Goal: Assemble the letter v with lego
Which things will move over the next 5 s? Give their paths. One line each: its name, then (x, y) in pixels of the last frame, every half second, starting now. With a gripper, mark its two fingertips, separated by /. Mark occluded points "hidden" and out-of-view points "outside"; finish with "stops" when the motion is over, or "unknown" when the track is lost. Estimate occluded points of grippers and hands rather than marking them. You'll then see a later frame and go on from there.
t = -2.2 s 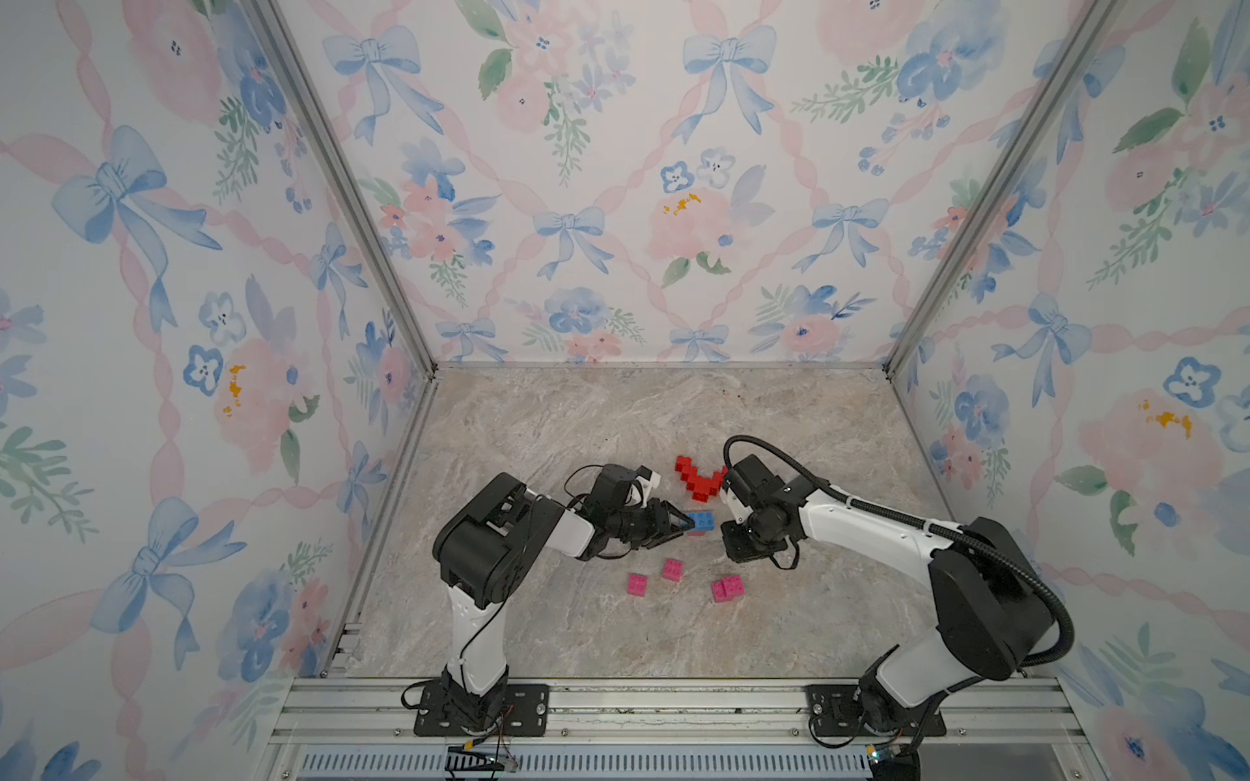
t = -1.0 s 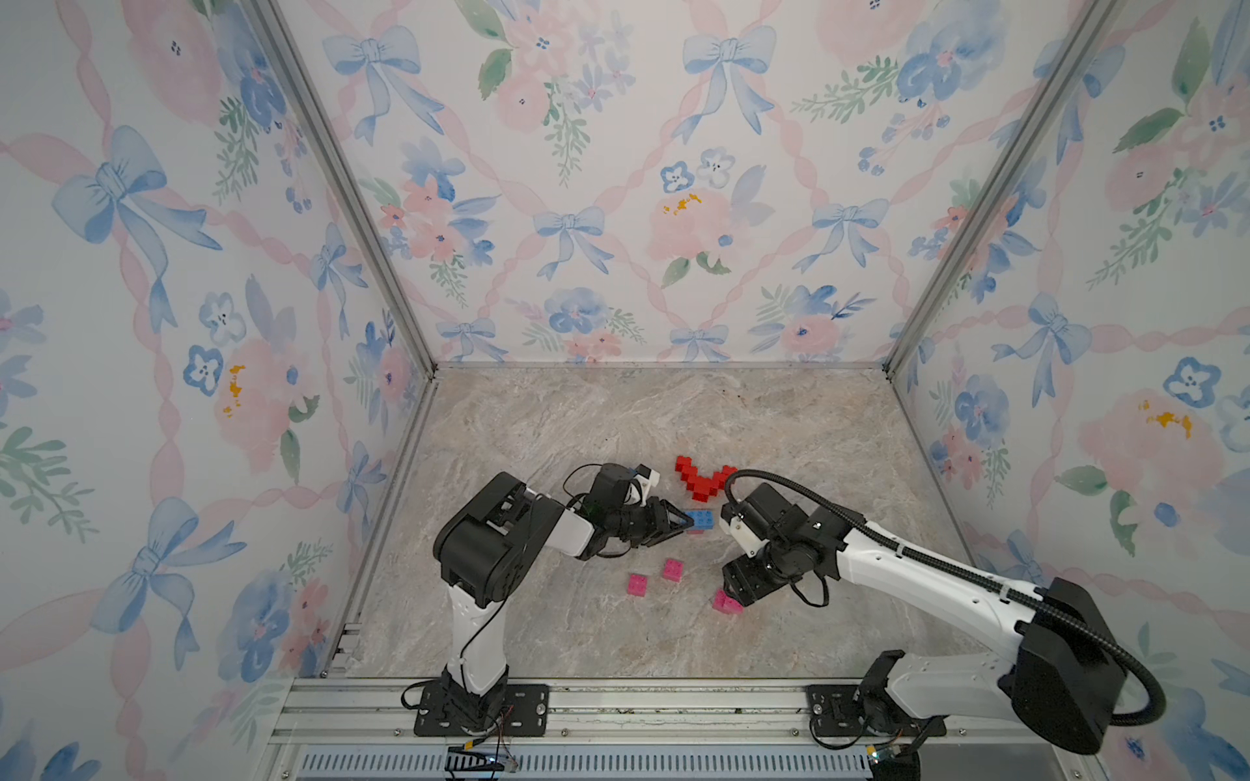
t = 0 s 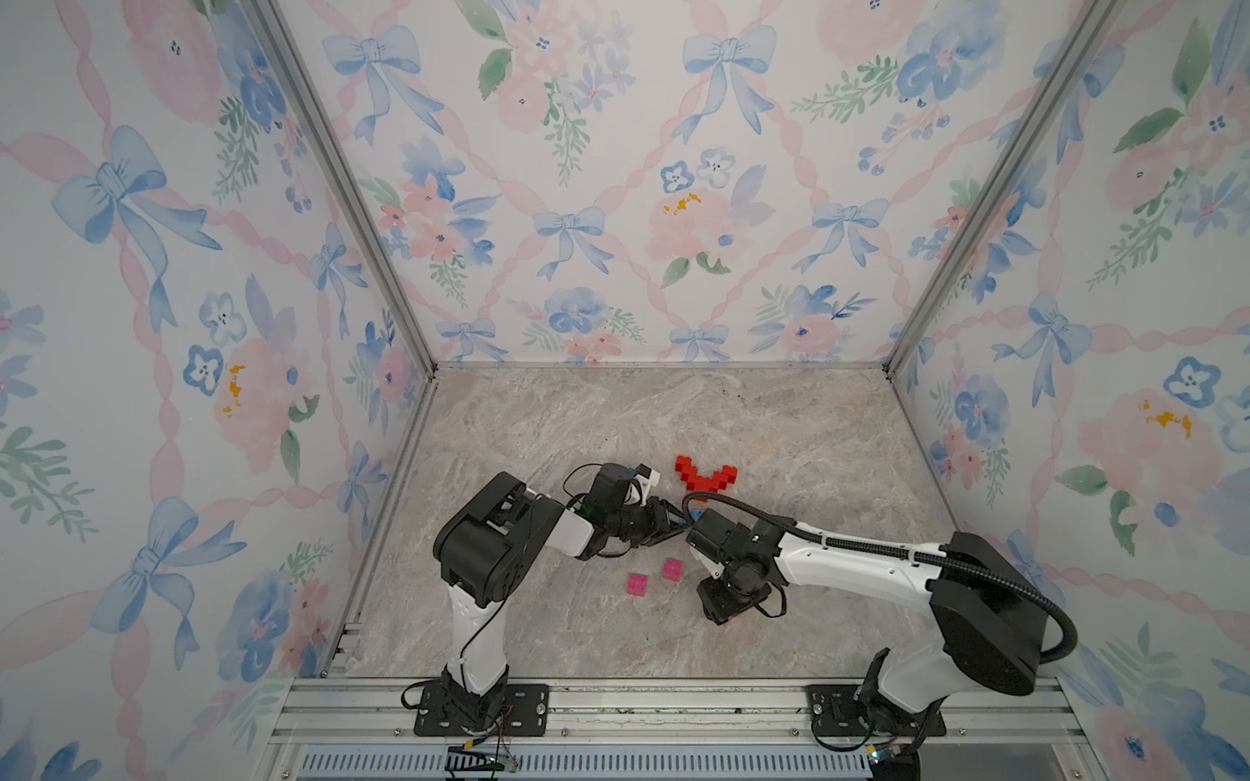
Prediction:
robot's right gripper: (708, 615)/(731, 602) (720, 609)/(733, 601) (738, 531)/(746, 519) (722, 523)/(723, 509) (721, 521)/(720, 507) (719, 522)/(718, 508) (717, 522)/(715, 508) (717, 522)/(715, 509) (714, 530)/(717, 488) (757, 481)/(803, 464) (692, 564)/(715, 551)

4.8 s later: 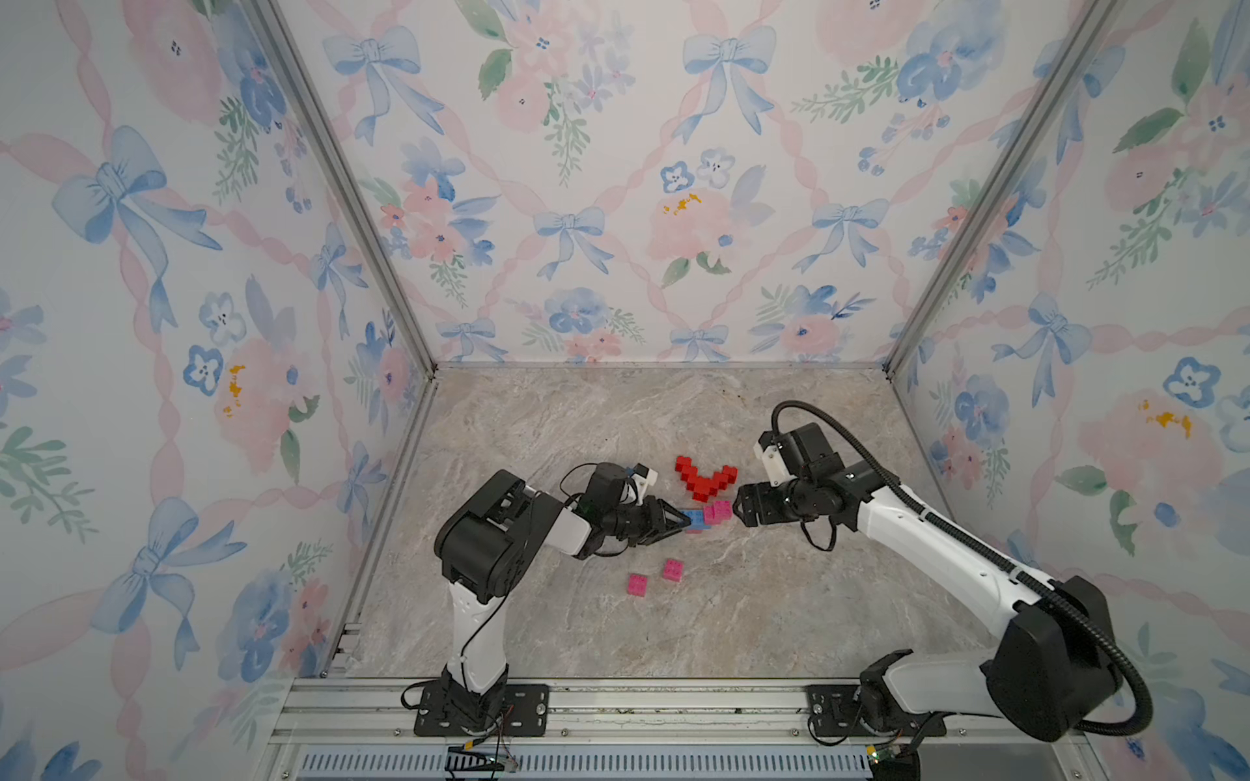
small pink lego brick: (637, 584) (637, 584) (637, 584) (634, 584) (663, 562) (672, 562) (666, 558) (670, 564) (672, 566) hidden (678, 556)
robot's right gripper: (733, 509)/(773, 504) (649, 593)/(666, 576) (631, 605)/(649, 573) (631, 595)/(640, 578) (660, 566)/(669, 554) (672, 569)/(680, 558) (664, 564)/(673, 553) (668, 569)/(675, 557) stops

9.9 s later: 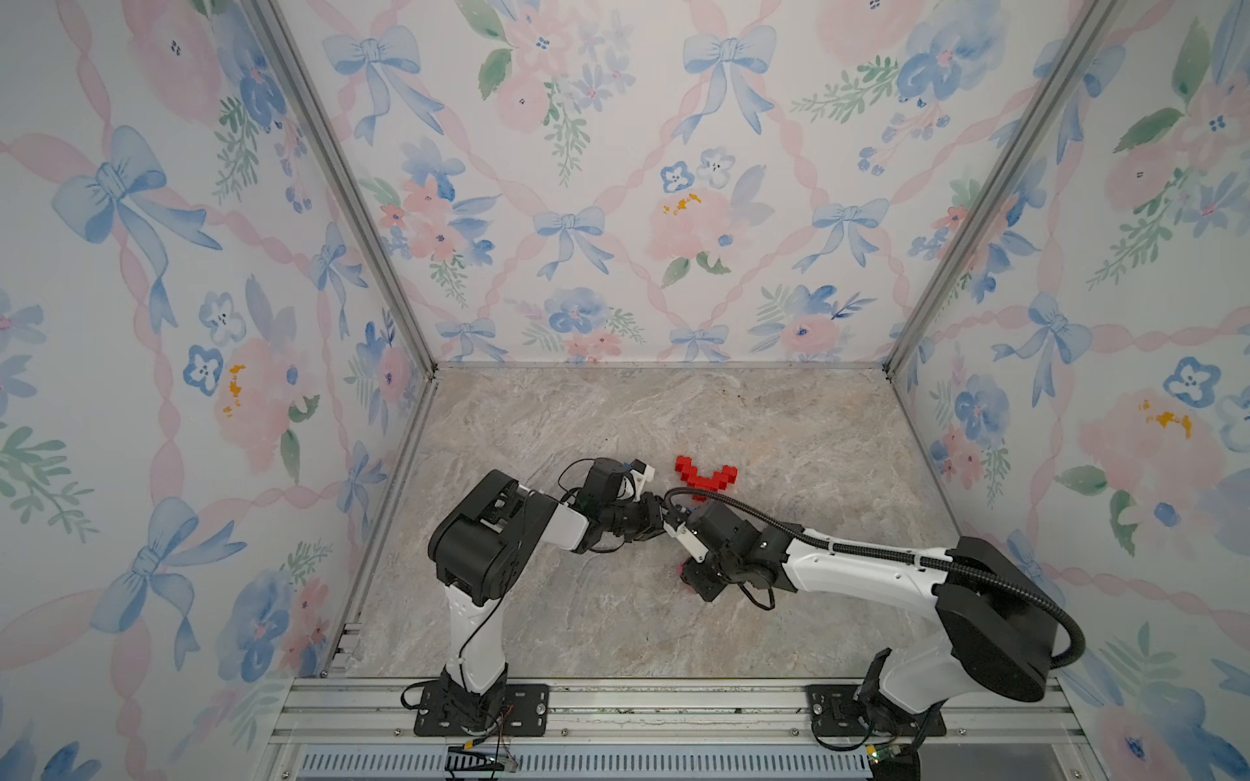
robot's left gripper: (676, 525)/(684, 520) (676, 525)/(684, 520) (675, 525)/(683, 520) (674, 525)/(683, 520) (674, 525)/(682, 519) (676, 525)/(685, 520) (676, 525)/(686, 519) (672, 529)/(688, 520) (666, 525)/(684, 517) (669, 537)/(685, 536) (662, 573)/(673, 573)
robot's right gripper: (685, 576)/(695, 567) (679, 579)/(684, 565) (677, 570)/(679, 555) (672, 590)/(673, 569) (676, 549)/(696, 514) (724, 485)/(762, 490) (701, 504)/(732, 514) (693, 503)/(716, 511) stops

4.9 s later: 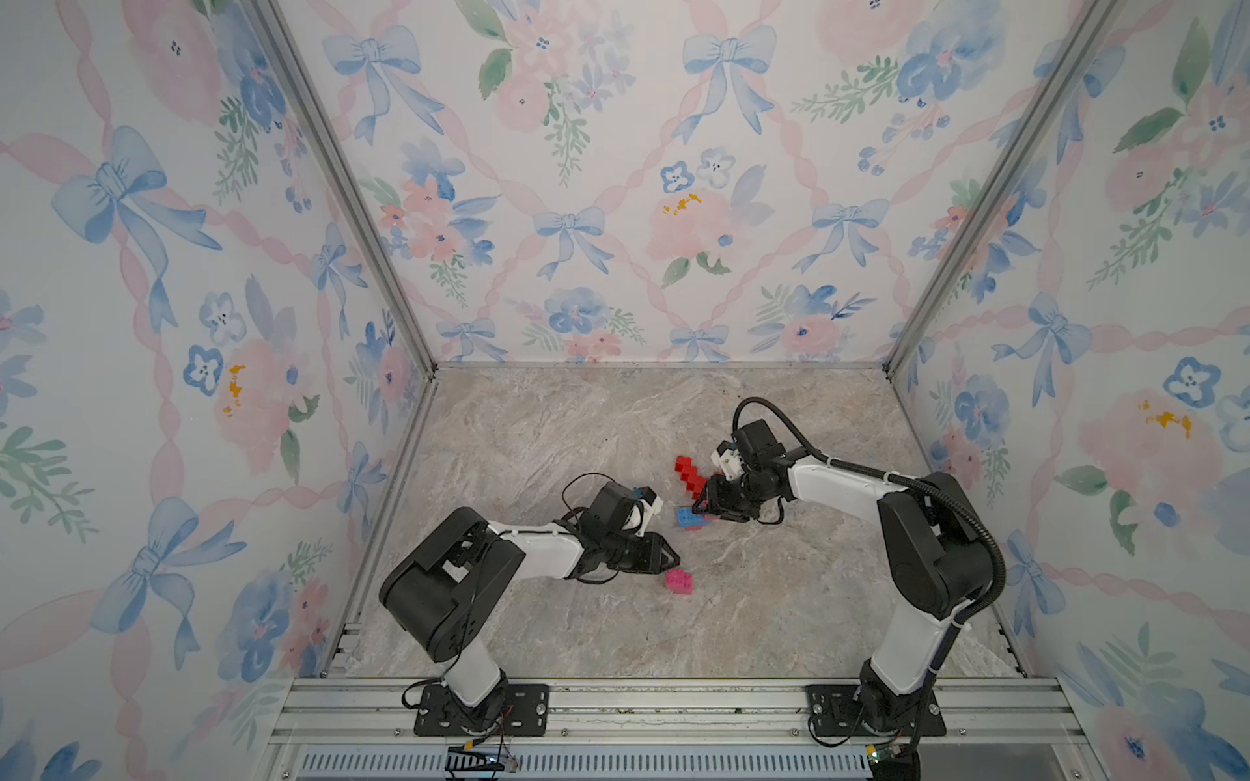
small pink lego brick: (674, 578) (678, 592) (680, 594) (682, 594) hidden hidden hidden (682, 586) (684, 588) (684, 588) (679, 552)
small pink lego brick: (682, 584) (684, 590) (685, 592) (687, 592) hidden (689, 592) (689, 588) (687, 588) (689, 588) (689, 588) (686, 554)
robot's left gripper: (667, 562)/(679, 562) (655, 566)/(667, 567) (673, 560)/(688, 569) (665, 572)/(680, 582) (669, 571)/(684, 582) (663, 570)/(695, 599) (672, 583)/(696, 606) (668, 587)/(688, 606) (672, 588)/(691, 605) (674, 587)/(690, 601) (674, 585)/(687, 595)

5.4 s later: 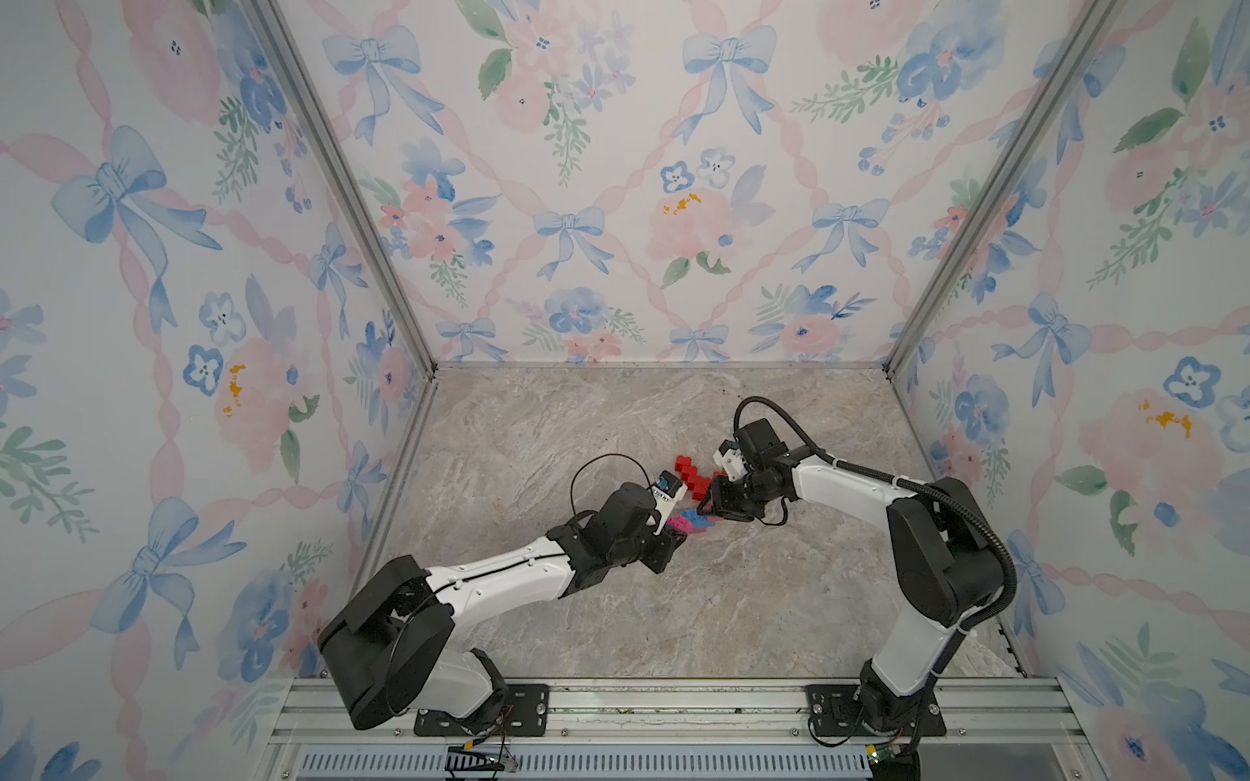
robot's left gripper: (671, 527)/(685, 537) (670, 496)/(682, 507) (675, 509)/(682, 523) (675, 502)/(679, 516) (676, 509)/(679, 523) (677, 510)/(679, 524) (677, 511)/(680, 525) (677, 511)/(680, 525) (678, 511)/(681, 525) (678, 510)/(683, 538) (673, 453)/(688, 491)
robot's right gripper: (699, 512)/(714, 515) (699, 512)/(715, 516) (701, 511)/(719, 516) (701, 512)/(718, 516) (702, 513)/(718, 517) (703, 513)/(718, 517) (702, 513)/(717, 517) (703, 513)/(716, 517) (703, 513)/(717, 516) (698, 512)/(719, 518) (734, 488)/(765, 479)

